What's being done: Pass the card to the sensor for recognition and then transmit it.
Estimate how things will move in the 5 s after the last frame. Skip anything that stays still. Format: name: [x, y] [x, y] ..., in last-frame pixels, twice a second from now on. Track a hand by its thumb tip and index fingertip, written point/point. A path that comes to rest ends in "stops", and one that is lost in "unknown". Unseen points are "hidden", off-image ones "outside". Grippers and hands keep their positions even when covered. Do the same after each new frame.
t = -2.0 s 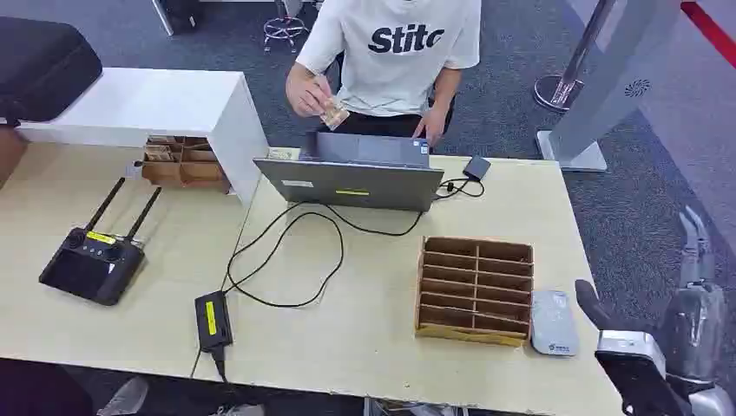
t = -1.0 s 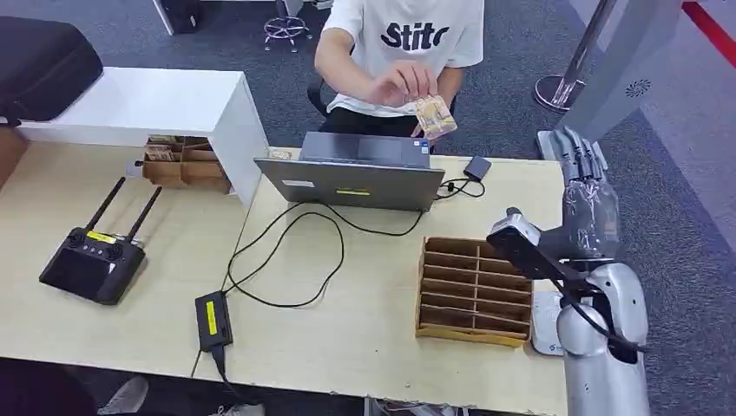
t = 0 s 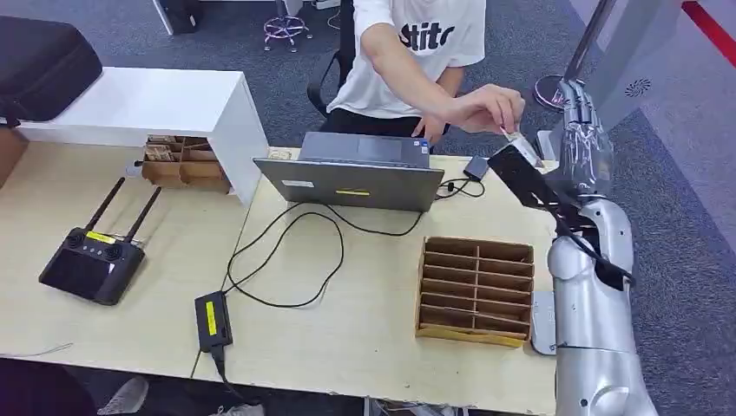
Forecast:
yellow printed card: [520, 146] [493, 130] [487, 125] [491, 129] [530, 138] [567, 183] [583, 232] [595, 260] [583, 291] [577, 310] [576, 315]
robot hand: [520, 149]/[562, 82] [497, 143]/[514, 109] [493, 136]/[500, 120] [502, 136]/[509, 120] [544, 146]/[552, 129] [580, 192]/[589, 177] [594, 242]/[604, 231] [606, 269]/[616, 260] [595, 299]/[605, 291] [589, 317]/[599, 310] [587, 324]/[597, 317]
human hand on the left: [501, 130]/[516, 125] [473, 121]/[488, 115] [464, 123]/[477, 110] [428, 99]/[446, 85] [369, 7]/[376, 1] [366, 3]/[369, 0] [355, 47]/[354, 48] [339, 119]/[333, 128] [343, 138]/[336, 145] stops

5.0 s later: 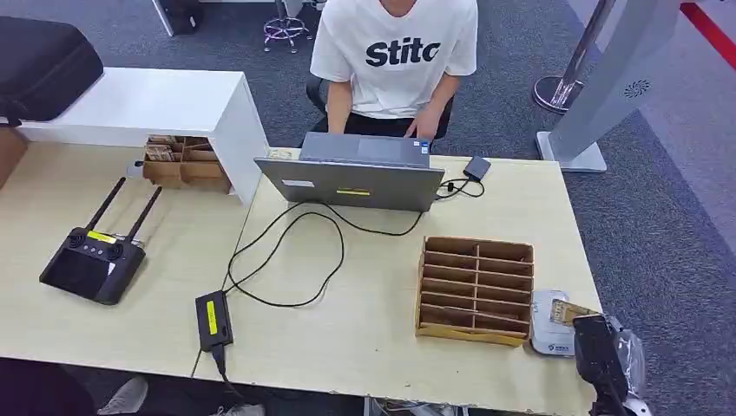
yellow printed card: [576, 315] [578, 304] [589, 269] [549, 206] [515, 141] [531, 122] [521, 115] [348, 135] [279, 146] [279, 149] [279, 152]
robot hand: [587, 324]/[597, 317] [587, 314]/[599, 308] [595, 281]/[608, 274] [558, 215]/[573, 206] [530, 149]/[542, 134] [539, 130]/[552, 113] [531, 122]/[541, 106] [526, 130]/[544, 79] [527, 172]/[557, 107] [534, 236]/[576, 169] [541, 301]/[595, 232]
human hand on the left: [343, 138]/[336, 145] [343, 138]/[336, 145] [343, 138]/[336, 145] [351, 132]/[344, 140] [383, 93]/[399, 91] [506, 111]/[508, 120] [497, 107]/[496, 117] [344, 124]/[335, 128] [285, 131]/[274, 133] [289, 131]/[277, 133] [294, 131]/[281, 134]
human hand on the right: [406, 136]/[419, 144] [406, 136]/[419, 144] [406, 136]/[419, 144] [406, 136]/[419, 144] [406, 136]/[419, 144] [406, 136]/[419, 144] [406, 136]/[419, 144] [405, 136]/[418, 144] [413, 132]/[424, 141] [428, 126]/[435, 137] [442, 121]/[445, 133]
bystander's hand: outside outside outside outside [3, 249]/[26, 254] [1, 224]/[16, 229] outside outside outside outside outside

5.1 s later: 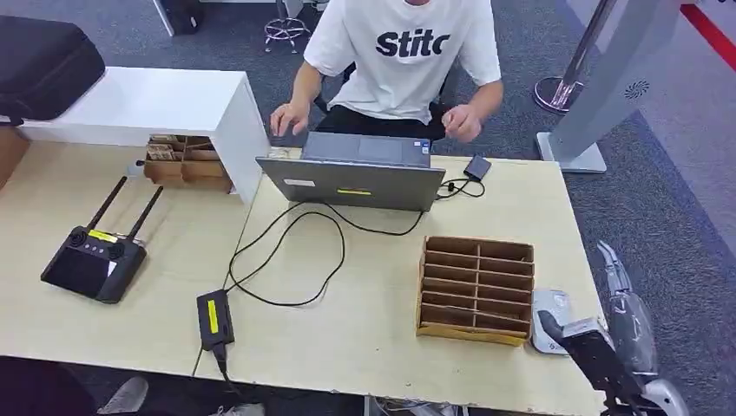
yellow printed card: [498, 319] [504, 314] [509, 308] [514, 309] [514, 309] [514, 309] [514, 309] [514, 309] [514, 309] hidden hidden
light grey card reader: [553, 323] [557, 321] [560, 319] [567, 316] stops
robot hand: [543, 314]/[599, 245] [534, 325]/[587, 257] [524, 337]/[574, 269] [483, 335]/[519, 262] [469, 337]/[503, 264] [475, 336]/[517, 263] [476, 338]/[515, 266] [474, 342]/[503, 271] [468, 343]/[489, 272] [464, 337]/[484, 271] [468, 323]/[485, 268]
human hand on the left: [294, 131]/[282, 134] [294, 128]/[283, 133] [294, 125]/[285, 131] [297, 126]/[289, 132] [307, 139]/[299, 145] stops
human hand on the right: [445, 120]/[447, 132] [476, 181]/[487, 183] [507, 242]/[527, 234] [453, 175]/[481, 170] [391, 102]/[392, 112] [383, 116]/[387, 126] [404, 119]/[409, 130] [447, 192]/[458, 201] [472, 225]/[488, 232] [446, 167]/[462, 169] [379, 102]/[380, 111]

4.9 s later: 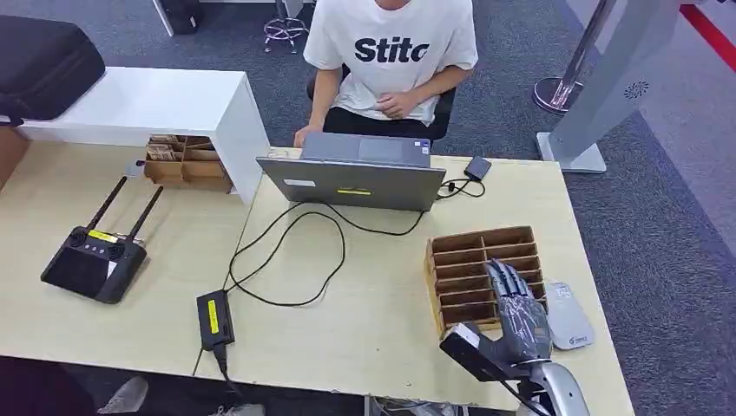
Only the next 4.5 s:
yellow printed card: hidden [488, 308] [495, 296] [510, 239] [476, 171] [416, 157] [356, 143] [306, 134] [296, 142] [285, 150]
robot hand: [466, 325]/[485, 263] [476, 316]/[482, 289] [488, 300]/[489, 287] [508, 244]/[508, 231] [483, 178]/[483, 161] [483, 167]/[487, 134] [483, 156]/[492, 107] [493, 159]/[515, 102] [542, 218]/[611, 184] [592, 277]/[708, 266]
human hand on the left: [308, 139]/[299, 145] [309, 139]/[300, 145] [310, 136]/[302, 141] [333, 121]/[329, 121] [396, 107]/[408, 99] [365, 113]/[370, 109] [334, 118]/[332, 120] [308, 126]/[299, 131] [303, 138]/[289, 140] [298, 151]/[279, 150]
human hand on the right: [378, 101]/[379, 109] [383, 105]/[382, 117] [385, 112]/[382, 124] [381, 121]/[381, 132] [387, 126]/[389, 137] stops

